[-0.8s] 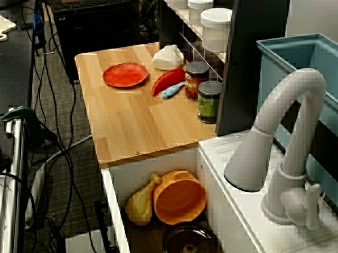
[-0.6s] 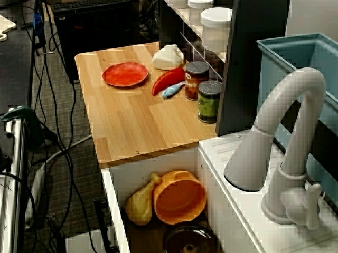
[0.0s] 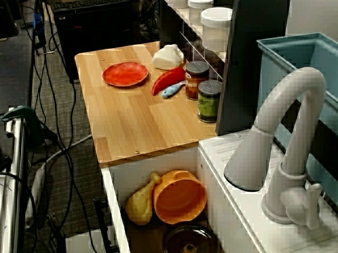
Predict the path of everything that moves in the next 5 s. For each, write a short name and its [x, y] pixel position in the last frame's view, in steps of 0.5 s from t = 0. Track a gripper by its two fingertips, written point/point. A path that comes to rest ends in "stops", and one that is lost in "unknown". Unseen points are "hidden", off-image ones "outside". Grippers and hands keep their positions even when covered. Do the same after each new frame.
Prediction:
black robot gripper: [8, 36]/[14, 20] [38, 30]/[39, 17] [59, 22]/[57, 12] [69, 14]/[65, 5] [80, 14]/[76, 4] outside outside [108, 11]/[101, 3] [100, 17]/[94, 8] [95, 21]/[90, 12] [93, 25]/[86, 16]

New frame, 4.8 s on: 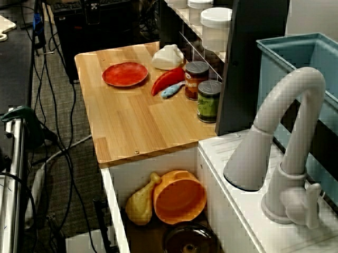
black robot gripper: [93, 24]/[87, 15] [92, 27]/[85, 18] [93, 30]/[85, 21] [95, 30]/[87, 21] [97, 31]/[88, 22] [100, 32]/[91, 23] [109, 38]/[99, 28] [116, 43]/[105, 33] [116, 47]/[105, 37] [120, 52]/[109, 42] [126, 58]/[115, 47]

